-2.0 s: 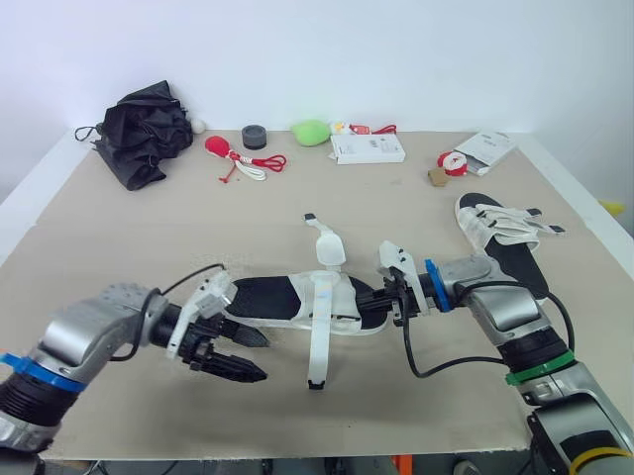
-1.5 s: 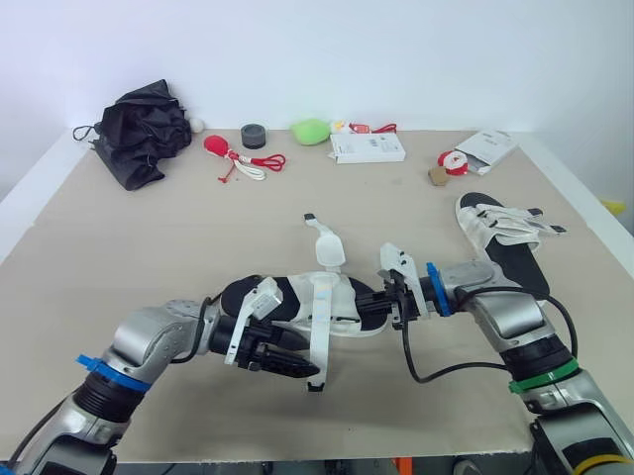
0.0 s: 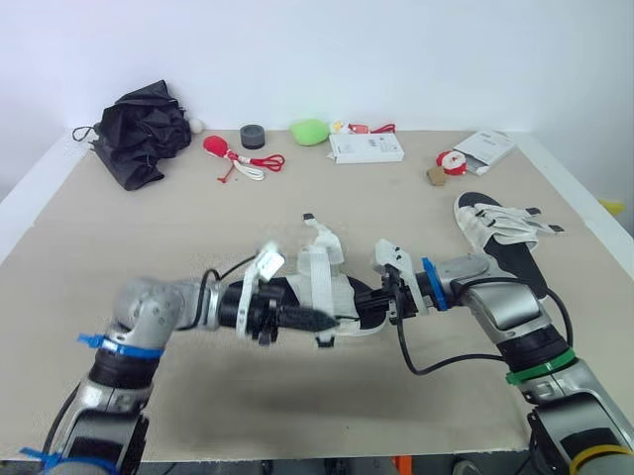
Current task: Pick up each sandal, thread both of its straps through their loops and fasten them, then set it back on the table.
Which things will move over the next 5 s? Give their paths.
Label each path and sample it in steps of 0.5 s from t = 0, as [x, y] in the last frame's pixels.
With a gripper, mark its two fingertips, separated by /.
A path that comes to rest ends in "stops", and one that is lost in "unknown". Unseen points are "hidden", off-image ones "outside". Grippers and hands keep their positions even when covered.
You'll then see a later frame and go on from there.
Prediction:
left gripper: [334, 321]/[338, 324] [323, 283]/[326, 283] [324, 294]/[327, 295] [325, 295]/[328, 296] [323, 300]/[326, 302] [321, 312]/[324, 315] [317, 317]/[322, 330] [294, 324]/[296, 359] [291, 334]/[294, 372] [306, 340]/[311, 364] [319, 352]/[320, 359]

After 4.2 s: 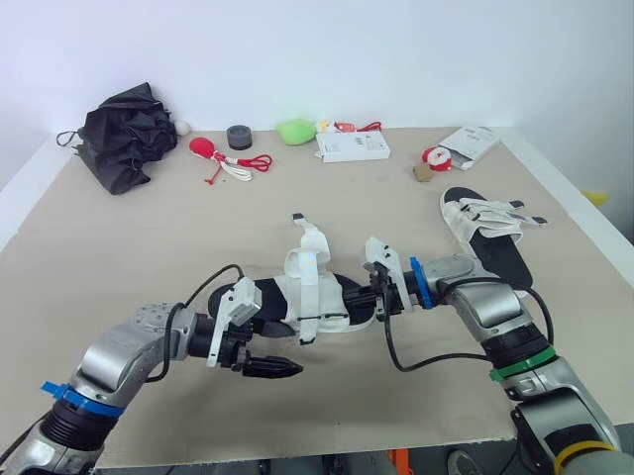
left gripper: [295, 332]/[303, 369] [314, 345]/[317, 360] [320, 352]/[320, 359] [321, 350]/[322, 356] [323, 347]/[323, 353] [347, 247]/[351, 249] [341, 257]/[344, 256] [327, 253]/[328, 251] [321, 249]/[322, 245] [300, 252]/[305, 229] [296, 251]/[305, 223]

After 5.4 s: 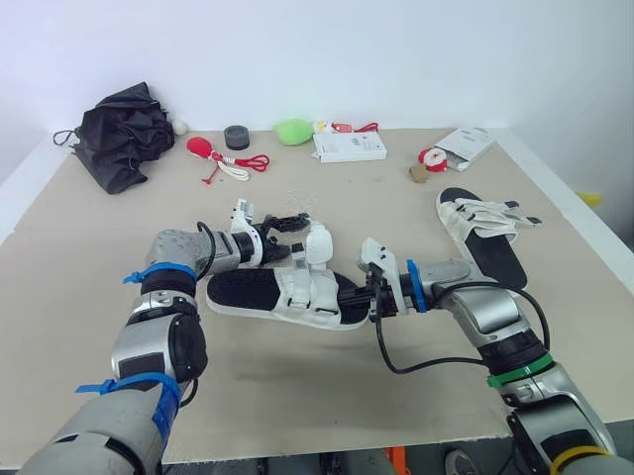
white sandal with black insole: [290, 296] [290, 297] [290, 297] [288, 297] [287, 297] [286, 298] [283, 300] [282, 303] stops
left gripper: [296, 248]/[310, 219] [309, 238]/[325, 211] [326, 221]/[332, 217] [328, 217]/[331, 214] [330, 243]/[331, 245] [332, 269]/[332, 275] [324, 295]/[319, 334] [327, 324]/[324, 357] [332, 354]/[335, 369] [334, 353]/[339, 357] [330, 307]/[335, 308]

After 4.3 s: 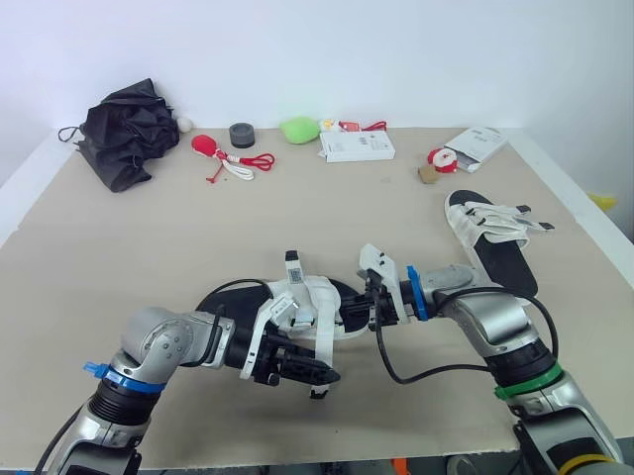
left gripper: [335, 372]/[341, 377] [332, 325]/[337, 328] [329, 279]/[333, 279] [328, 276]/[331, 276] [328, 285]/[331, 285] [326, 292]/[329, 293] [326, 298]/[328, 300] [326, 303]/[327, 306] [325, 313]/[326, 317] [321, 320]/[323, 333] [308, 309]/[316, 354]
right gripper: [337, 304]/[337, 311] [334, 302]/[334, 308] [330, 299]/[330, 306] [329, 298]/[329, 305] [328, 298]/[328, 305] [327, 299]/[327, 306] [326, 299]/[326, 306] [325, 300]/[325, 307] stops

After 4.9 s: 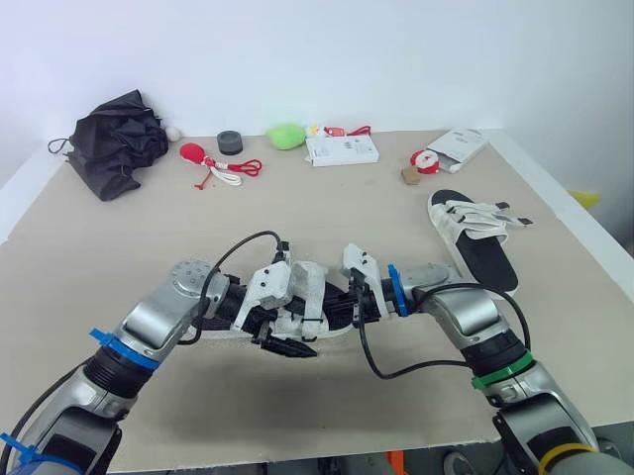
left gripper: [309, 308]/[317, 354] [305, 312]/[313, 355] [300, 316]/[310, 356] [296, 321]/[306, 356] [295, 324]/[308, 357] [309, 342]/[309, 348] [291, 382]/[290, 388] [327, 319]/[328, 324] [319, 271]/[322, 270] [314, 260]/[319, 251] [302, 253]/[312, 246]

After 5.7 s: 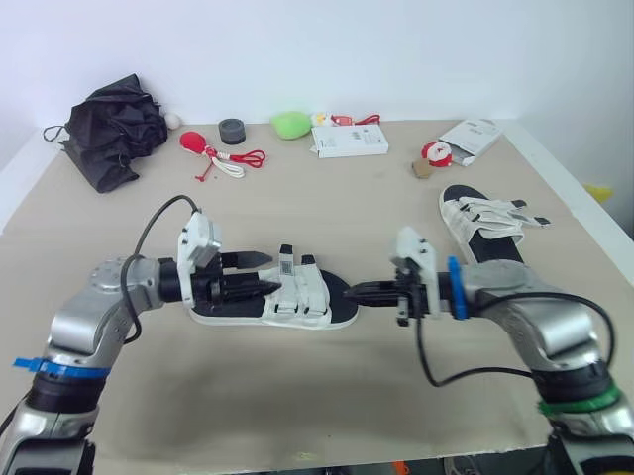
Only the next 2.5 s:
white sandal with black insole: [275, 296] [277, 296] [279, 297] [284, 297] [232, 242] [212, 232]
left gripper: [273, 258]/[281, 285] [274, 281]/[282, 303] [274, 304]/[282, 321] [286, 316]/[291, 323] [236, 225]/[240, 227] [220, 207]/[224, 208]
right gripper: [345, 295]/[344, 292] [359, 301]/[358, 299] [374, 308]/[373, 305] [376, 309]/[375, 306] [371, 289]/[370, 286] [367, 256]/[366, 253]

